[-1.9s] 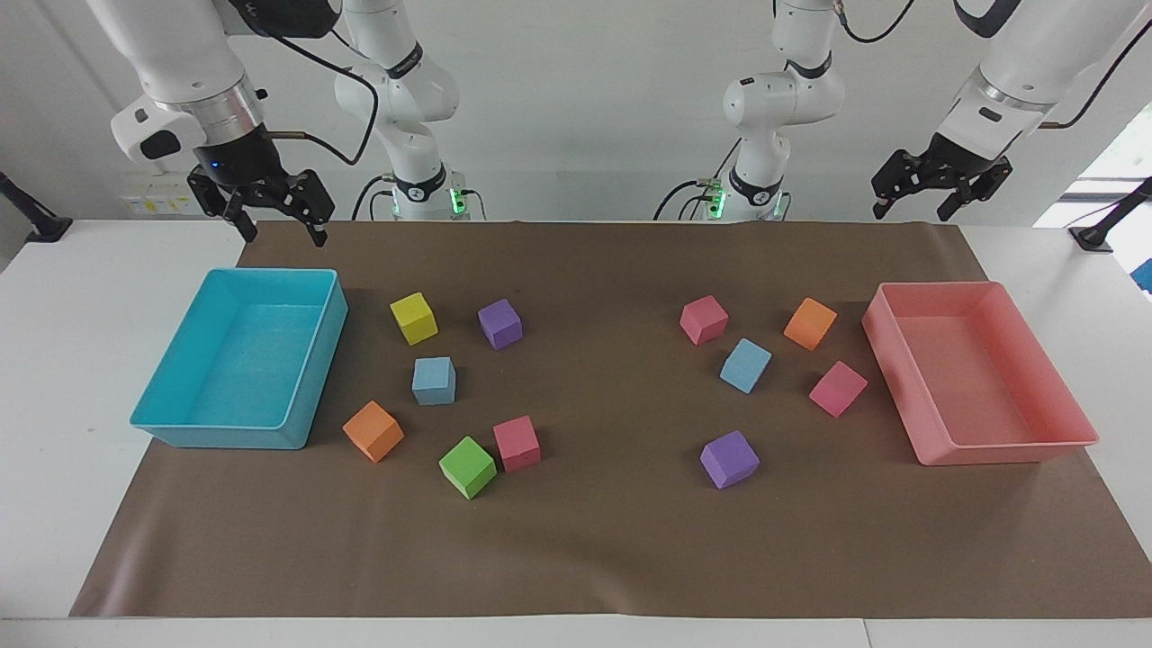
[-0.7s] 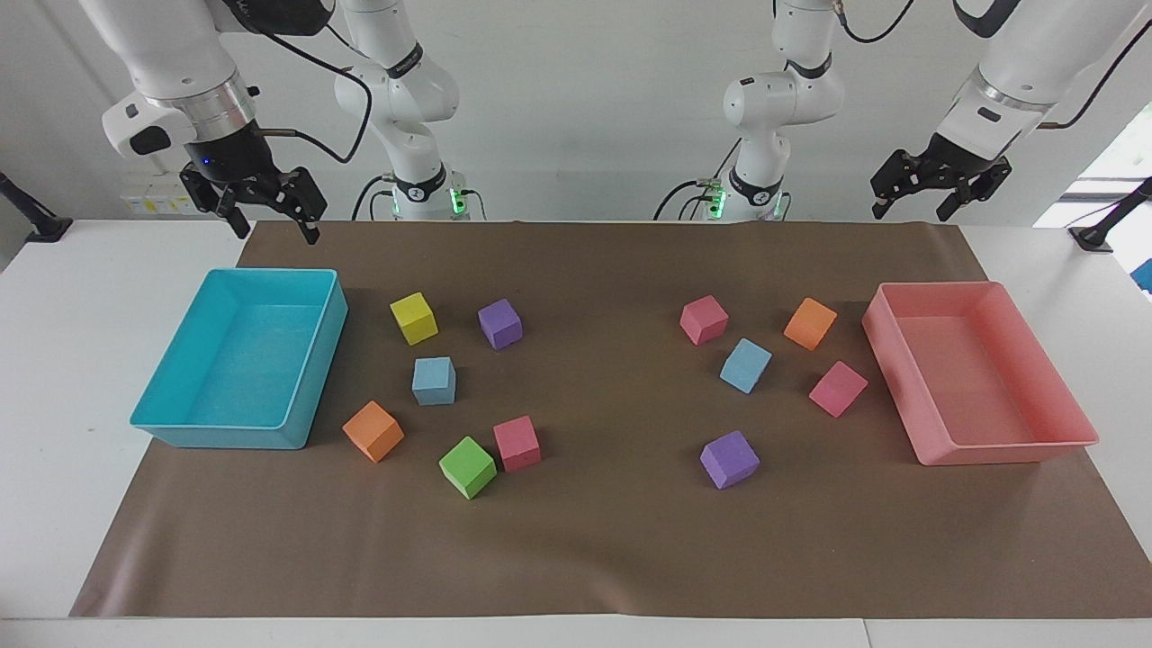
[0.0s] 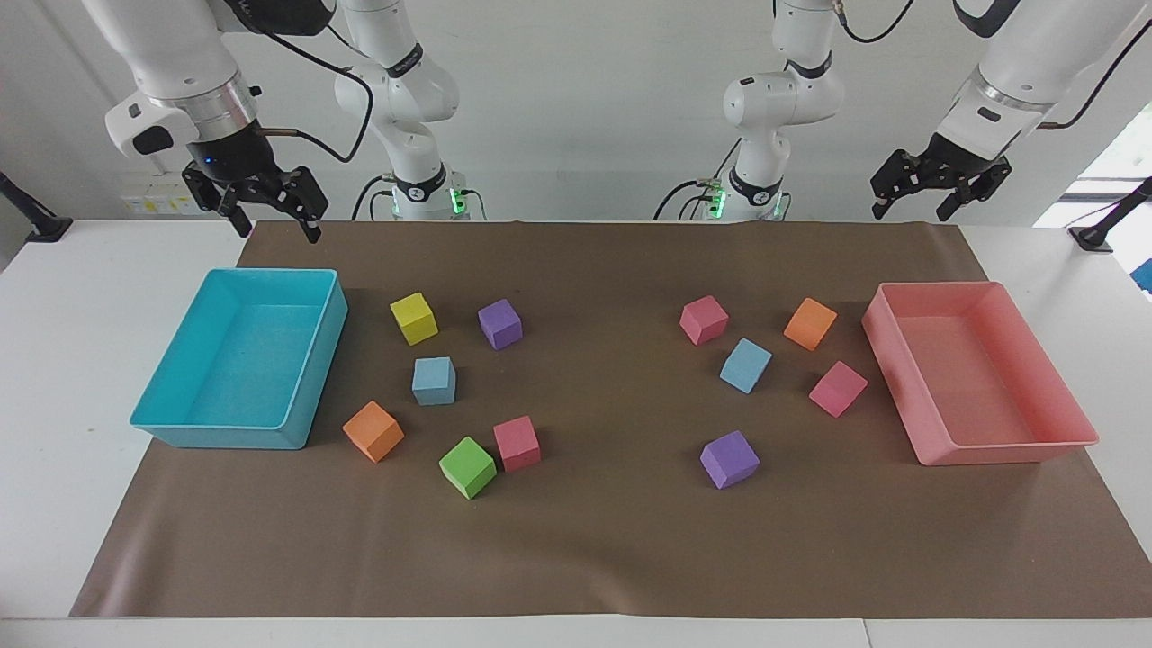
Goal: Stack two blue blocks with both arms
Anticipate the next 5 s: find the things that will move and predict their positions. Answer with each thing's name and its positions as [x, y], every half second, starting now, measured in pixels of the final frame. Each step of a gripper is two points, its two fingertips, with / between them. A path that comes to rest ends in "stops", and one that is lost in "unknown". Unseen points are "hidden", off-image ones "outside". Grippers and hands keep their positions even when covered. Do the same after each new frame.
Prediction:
blue block: [434, 380] [434, 380] [434, 380] [434, 380] [434, 380] [434, 380] [434, 380] [434, 380] [435, 381] [433, 380] [462, 367]
robot's right gripper: [248, 232]/[312, 237] [247, 231]/[310, 237] [245, 231]/[309, 238] [277, 262]/[338, 268] [343, 312]/[401, 314] [375, 351]/[430, 351] [397, 374]/[449, 373] [408, 384]/[457, 383] [417, 388]/[461, 384] [420, 388]/[451, 386] [432, 365]/[465, 363]

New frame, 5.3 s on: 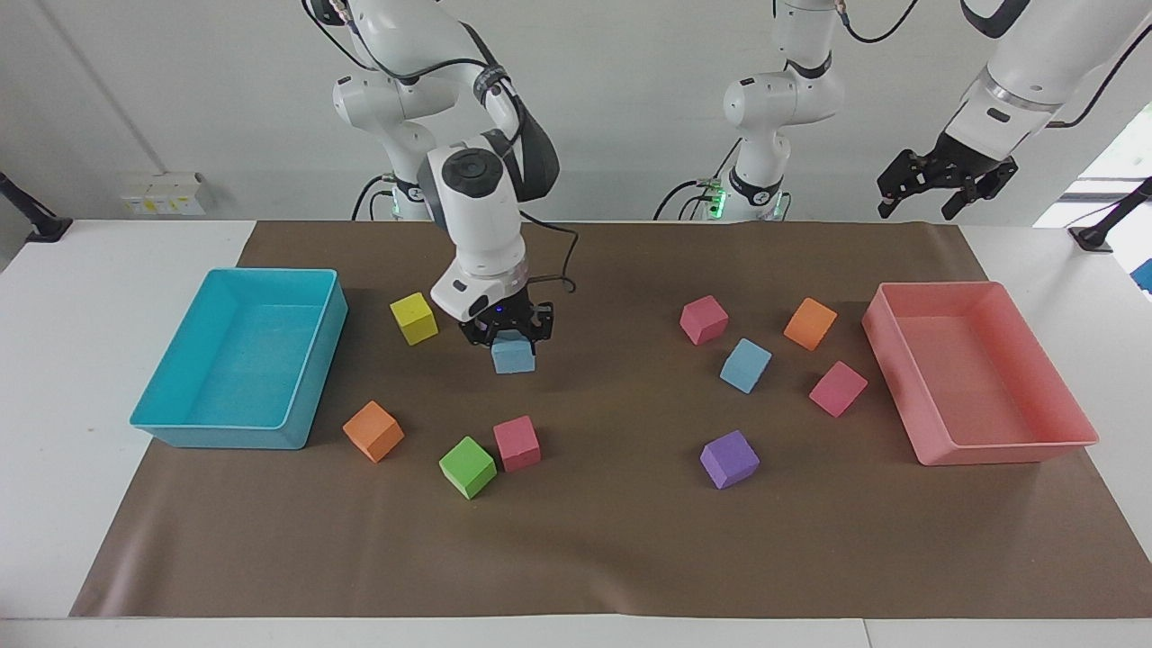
blue block: [513, 351] [575, 356] [591, 368] [589, 373] stops
robot's left gripper: [889, 210]/[949, 210] [889, 210]/[949, 210] [889, 210]/[949, 210] [889, 210]/[949, 210] [889, 210]/[949, 210] [889, 210]/[949, 210] [882, 208]/[943, 210] [835, 205]/[894, 207] [742, 247]/[798, 247] [734, 284]/[782, 273] [726, 316]/[760, 291]
robot's right gripper: [494, 355]/[527, 353] [566, 358]/[597, 359] [578, 376]/[609, 376] [573, 378]/[604, 379] [570, 379]/[600, 378] [558, 379]/[606, 377] [550, 372]/[602, 370] [519, 374]/[569, 370] [540, 374]/[547, 372] [536, 370]/[537, 370] [538, 369]/[538, 368]

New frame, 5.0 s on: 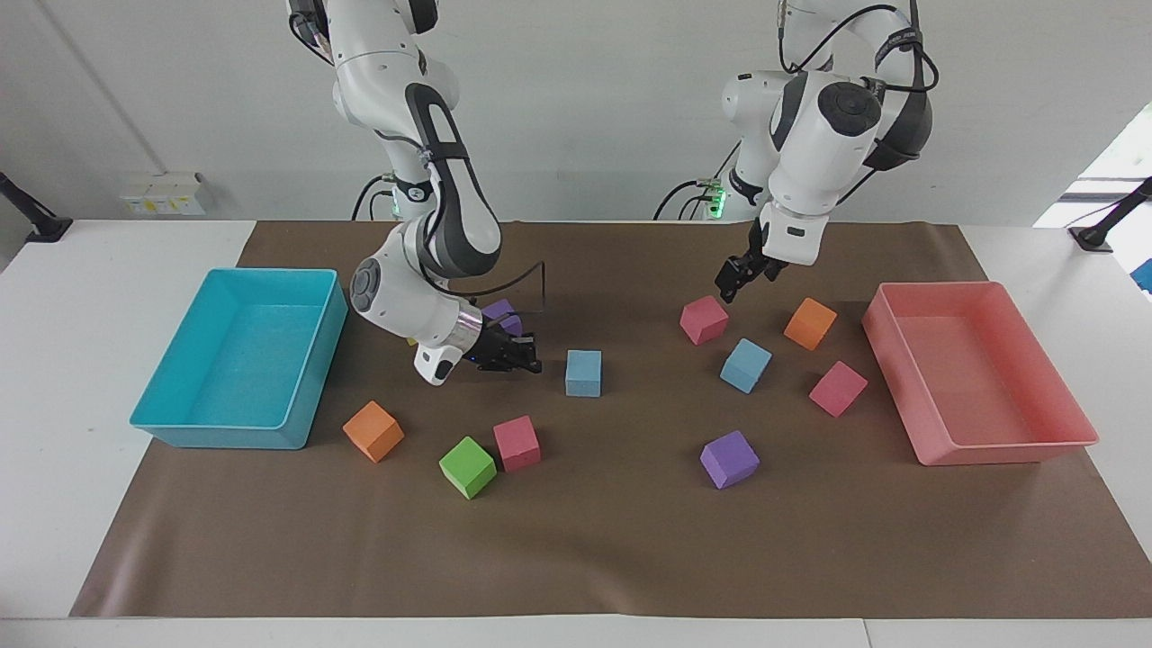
blue block: [745, 365] [745, 365] [745, 365] [745, 365] [745, 365] [745, 365] [745, 365] [745, 365] [745, 367] [745, 367] [721, 360]
robot's left gripper: [725, 318]/[759, 292] [731, 346]/[762, 318] [751, 362]/[779, 333] [746, 367]/[774, 338] [743, 374]/[770, 346] [737, 380]/[764, 351] [734, 380]/[761, 352] stops

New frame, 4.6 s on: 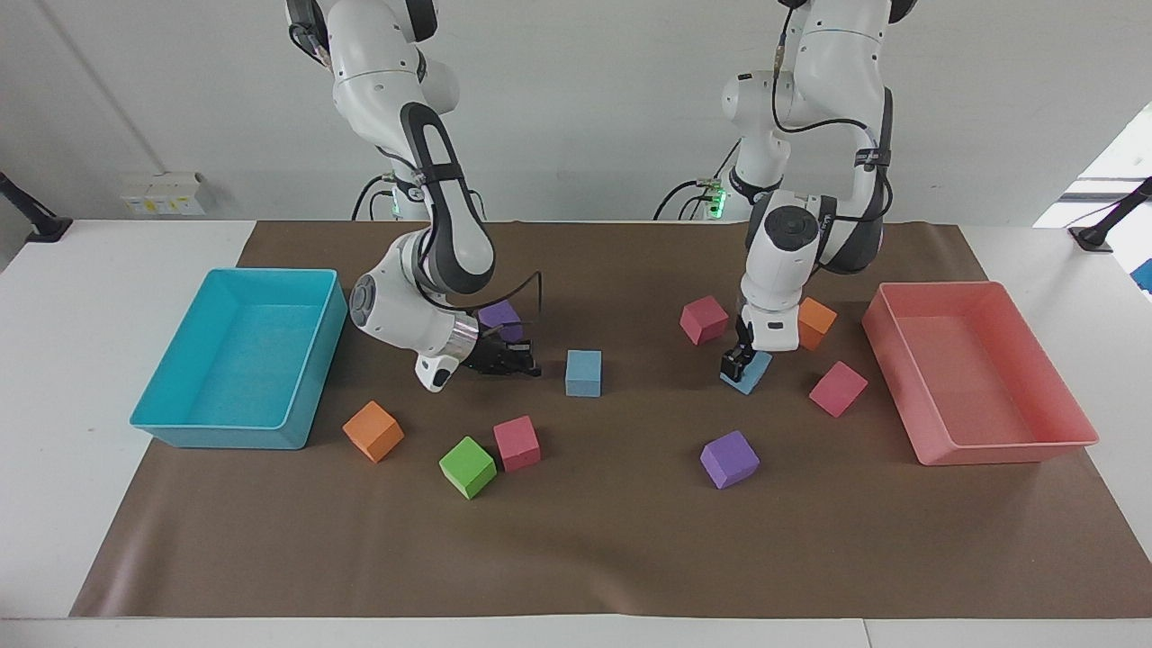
blue block: [745, 367] [712, 356] [672, 345] [625, 347] [611, 354] [583, 349] stops
robot's left gripper: [740, 381]/[759, 362] [719, 369]/[746, 354] [653, 344]/[686, 337] [609, 350]/[644, 347] [586, 357]/[621, 356] [565, 351]/[599, 352] stops

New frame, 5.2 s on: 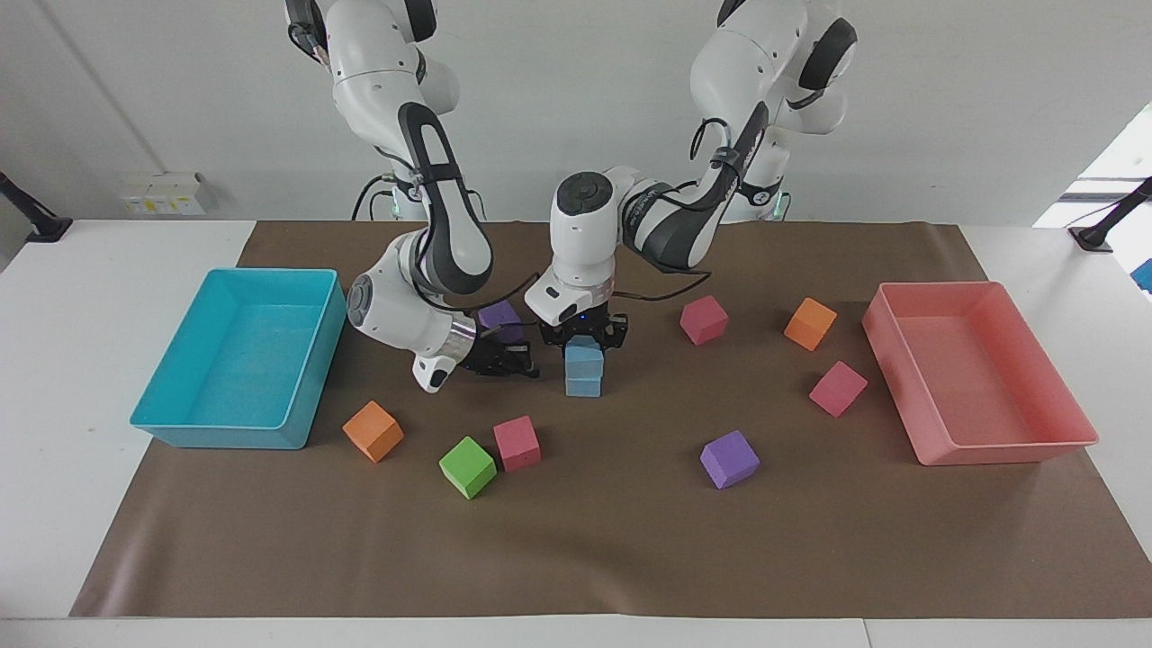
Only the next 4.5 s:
robot's left gripper: [568, 357]/[601, 358] [563, 355]/[606, 357] [564, 355]/[610, 356] [599, 345]/[652, 342] [699, 301]/[761, 296] [812, 248]/[876, 243] [862, 225]/[925, 219] [866, 225]/[929, 218] [869, 219]/[932, 212] [871, 213]/[933, 205]
robot's right gripper: [536, 374]/[536, 374] [536, 374]/[536, 374] [535, 375]/[536, 374] [531, 374]/[533, 374] [455, 375]/[493, 360] [380, 351]/[434, 340] [326, 308]/[388, 303] [286, 245]/[351, 246] [272, 189]/[338, 191] [271, 190]/[335, 193]

